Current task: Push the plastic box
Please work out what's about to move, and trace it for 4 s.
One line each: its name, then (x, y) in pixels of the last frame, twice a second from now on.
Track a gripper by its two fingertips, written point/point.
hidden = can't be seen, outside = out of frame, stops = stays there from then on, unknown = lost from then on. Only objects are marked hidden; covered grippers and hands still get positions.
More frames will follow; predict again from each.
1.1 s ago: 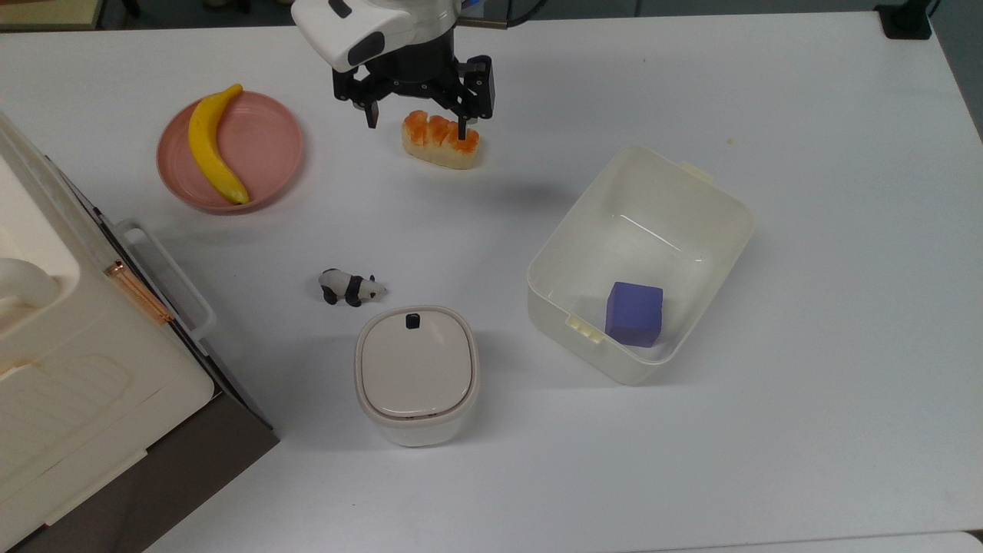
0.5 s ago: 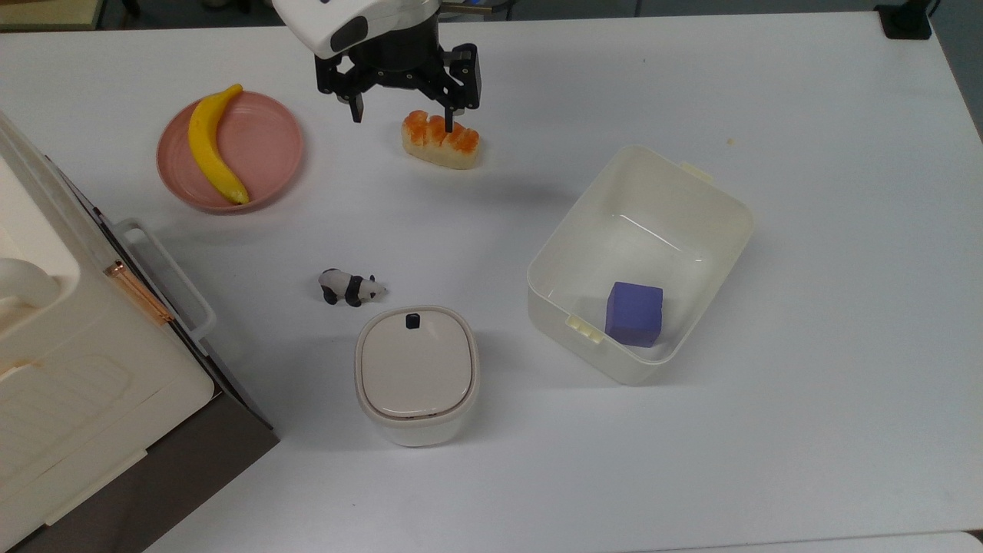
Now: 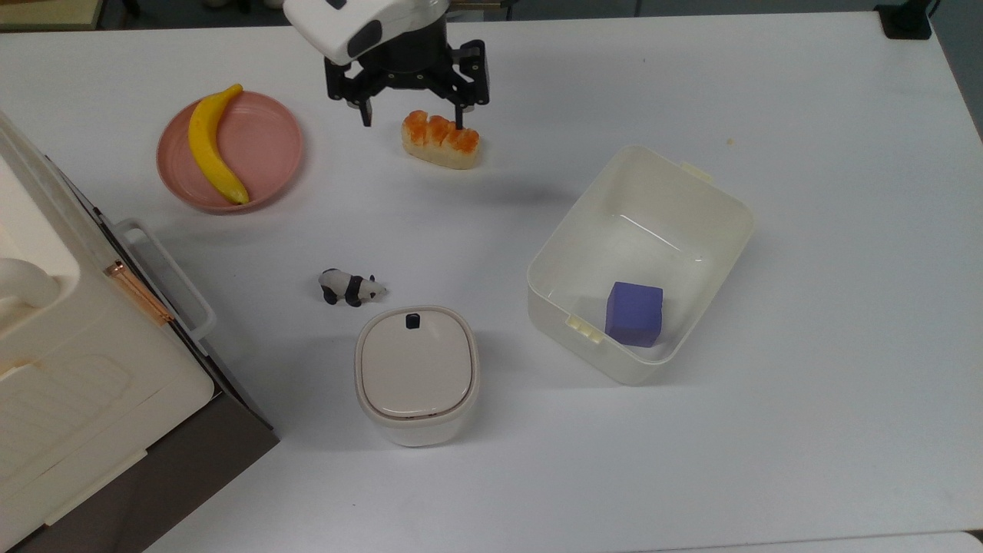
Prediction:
translucent plastic box: (641, 266) (641, 266) (641, 266) (641, 266) (641, 266) (641, 266) (664, 279) (673, 282) (674, 283)
blue cube: (634, 313) (634, 313) (634, 313) (634, 313) (634, 313) (634, 313) (660, 325) (668, 330) (668, 330)
gripper: (373, 122)/(457, 124) (436, 143)/(517, 136) (514, 174)/(589, 146) (558, 211)/(616, 171) (508, 228)/(551, 180) (520, 230)/(557, 179) (561, 265)/(592, 216) (563, 270)/(596, 222) (460, 192)/(530, 166)

